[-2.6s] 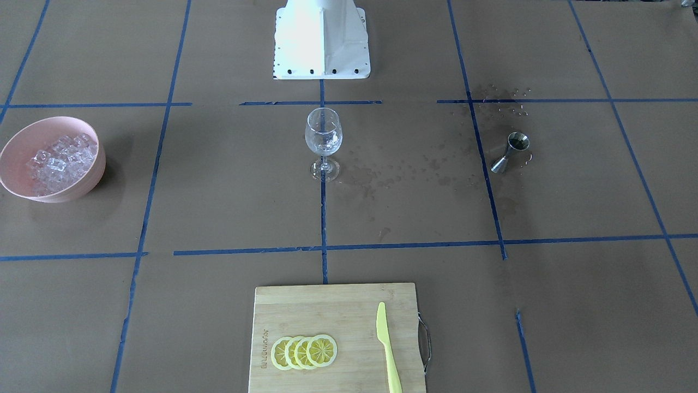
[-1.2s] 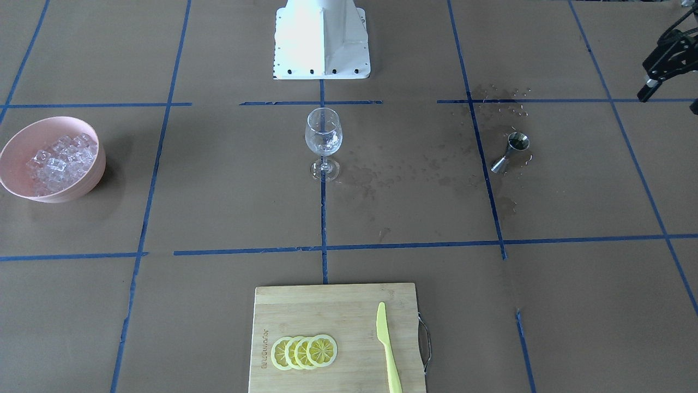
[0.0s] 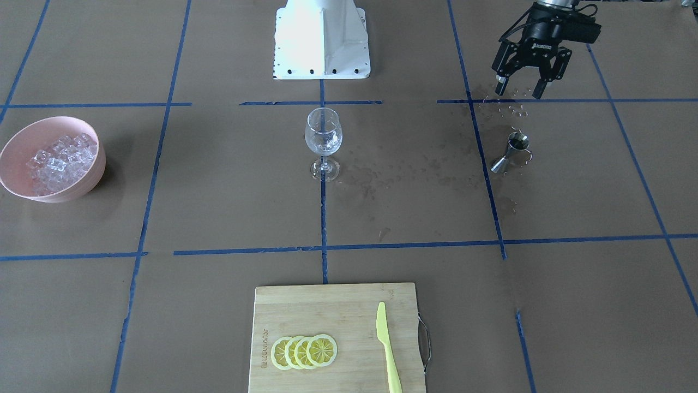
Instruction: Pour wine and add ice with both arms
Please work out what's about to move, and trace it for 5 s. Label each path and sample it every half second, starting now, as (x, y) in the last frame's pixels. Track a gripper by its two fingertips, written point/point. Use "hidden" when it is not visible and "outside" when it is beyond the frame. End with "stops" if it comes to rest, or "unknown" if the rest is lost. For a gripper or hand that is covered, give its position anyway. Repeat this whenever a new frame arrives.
steel jigger: (510, 151) (510, 151) (510, 151) (510, 151) (510, 151) (510, 151) (512, 150) (513, 150) (514, 149) (522, 146) (530, 142)
robot's left gripper: (536, 98)/(502, 95) (522, 112)/(489, 113) (526, 128)/(494, 130) (522, 144)/(490, 147) (522, 151)/(492, 154) (516, 157)/(491, 160) (518, 159)/(497, 162) (517, 161)/(501, 163) (514, 160)/(506, 160) (520, 158)/(512, 159) (530, 157)/(521, 157)
robot's right gripper: outside outside outside outside (8, 145)/outside (20, 146)/outside (24, 146)/outside (26, 145)/outside (26, 143)/outside (28, 138)/outside (40, 140)/outside

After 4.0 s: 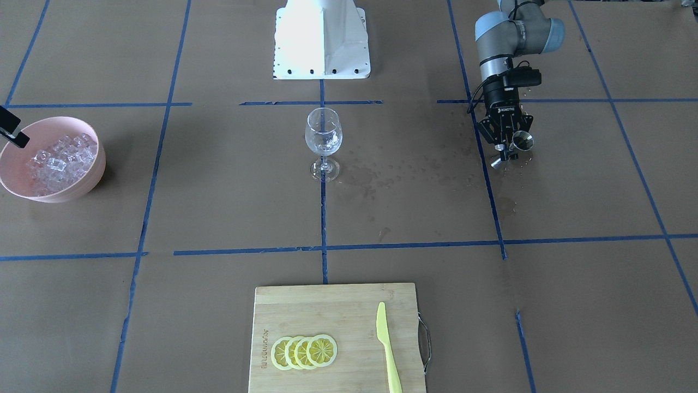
steel jigger: (514, 150) (522, 146) (530, 143) (534, 144) (537, 146) (493, 145) (430, 140) (394, 131) (372, 125) (360, 120) (356, 118)
robot's left gripper: (514, 160)/(506, 161) (520, 158)/(512, 159) (529, 157)/(520, 157) (545, 156)/(534, 156) (544, 162)/(531, 162) (500, 163)/(487, 163) (432, 159)/(420, 157) (393, 150)/(382, 148) (373, 139)/(364, 136) (365, 133)/(356, 131) (361, 134)/(353, 133)
robot's right gripper: (26, 143)/outside (28, 138)/outside (40, 140)/outside (53, 141)/(8, 139) (59, 145)/(15, 143) (60, 153)/(17, 152) (64, 155)/(21, 154) (68, 155)/(26, 154) stops

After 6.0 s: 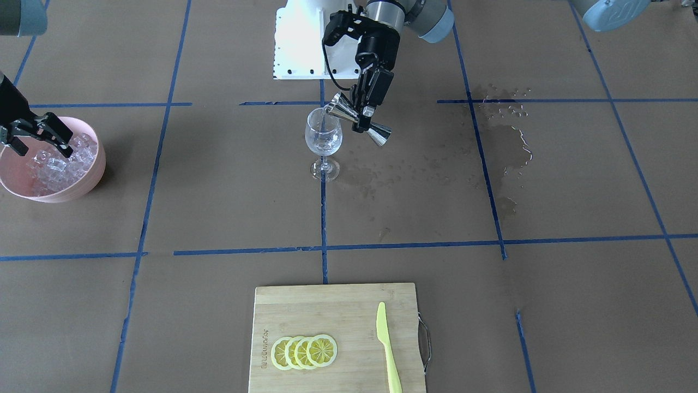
steel jigger: (358, 118) (362, 116) (367, 114) (367, 112) (363, 110) (361, 108) (358, 105) (370, 104) (404, 103) (437, 103) (449, 104)
robot's left gripper: (362, 131)/(358, 132) (367, 129)/(364, 132) (371, 127)/(370, 130) (372, 124)/(371, 128) (367, 120)/(366, 124) (366, 113)/(362, 117) (361, 115)/(353, 116) (369, 127)/(360, 126) (405, 135)/(395, 133) (446, 120)/(435, 117) (453, 122)/(442, 119)

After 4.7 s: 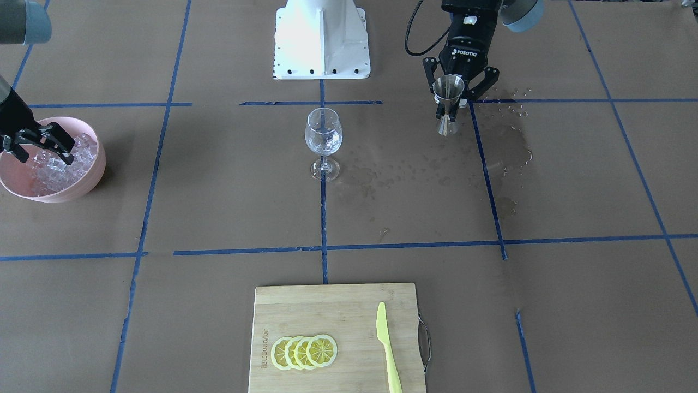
steel jigger: (448, 103) (450, 105) (457, 110) (469, 118) (479, 126) (488, 135) (499, 141) (510, 147) stops
clear ice cube: (46, 162) (46, 162) (46, 162) (46, 162) (44, 160) (43, 159) (40, 153) (35, 143) (36, 138) (38, 133) (38, 131)
robot's left gripper: (451, 120)/(440, 118) (452, 122)/(441, 120) (460, 127)/(449, 125) (470, 134)/(460, 131) (482, 139)/(472, 137) (486, 148)/(477, 145) (498, 158)/(489, 156) (509, 160)/(500, 159) stops
robot's right gripper: (71, 162)/(29, 160) (74, 162)/(32, 160) (75, 162)/(39, 160) (74, 162)/(44, 160) (67, 163)/(55, 162) (65, 160)/(53, 159) (51, 157)/(39, 156) (51, 144)/(39, 145) (50, 133)/(38, 135) (56, 132)/(43, 135) (58, 131)/(45, 135)

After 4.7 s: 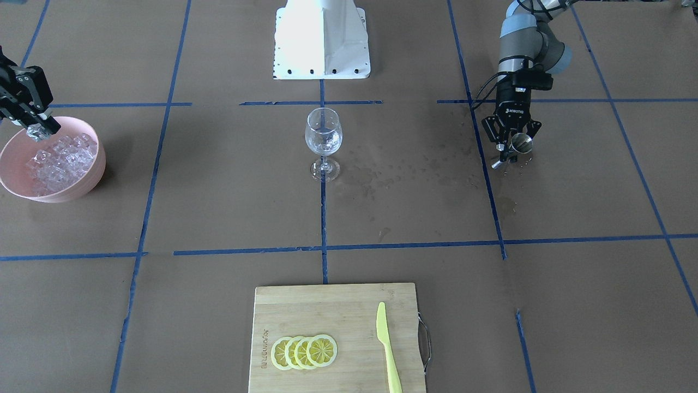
clear ice cube: (38, 131) (38, 131) (39, 130) (40, 130) (45, 129) (50, 129) (92, 122) (153, 112) (224, 107) (290, 113) (316, 113)
robot's left gripper: (512, 162)/(504, 161) (510, 163)/(501, 162) (510, 163)/(499, 162) (512, 163)/(497, 161) (514, 159)/(481, 155) (511, 156)/(477, 150) (526, 141)/(492, 133) (528, 129)/(496, 119) (522, 113)/(491, 101) (523, 102)/(493, 89) (525, 97)/(495, 83)
robot's right gripper: (57, 132)/(44, 135) (59, 131)/(46, 135) (59, 131)/(46, 135) (59, 131)/(46, 134) (64, 130)/(52, 133) (70, 129)/(58, 132) (104, 123)/(92, 127) (170, 109)/(159, 114) (246, 101)/(235, 107) (309, 109)/(298, 115) (335, 111)/(324, 116)

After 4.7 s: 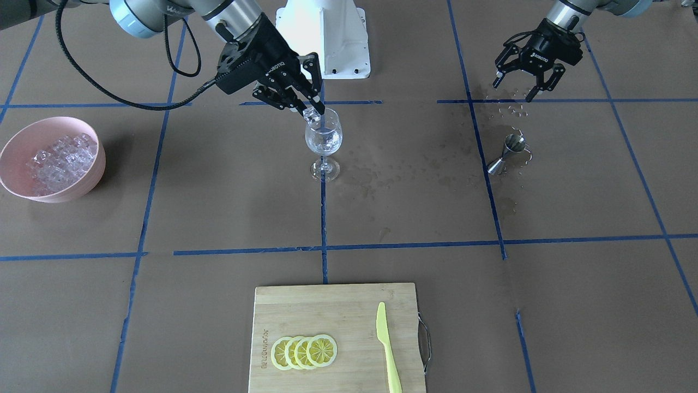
clear ice cube: (312, 116) (317, 112) (323, 109) (324, 120) (323, 136) (323, 142) stops
robot's left gripper: (525, 101)/(495, 87) (525, 95)/(495, 81) (527, 94)/(496, 80) (527, 91)/(497, 77) (527, 87)/(497, 72) (524, 73)/(493, 58) (525, 64)/(495, 49) (548, 77)/(515, 61) (603, 103)/(561, 90) (681, 138)/(629, 127) outside/(672, 151)
robot's right gripper: (323, 112)/(312, 117) (336, 110)/(325, 115) (336, 106)/(325, 110) (337, 103)/(325, 107) (344, 98)/(318, 106) (342, 88)/(304, 100) (306, 87)/(265, 96) (247, 119)/(204, 125) (193, 145)/(143, 149) (133, 170)/(78, 174) (35, 201)/outside

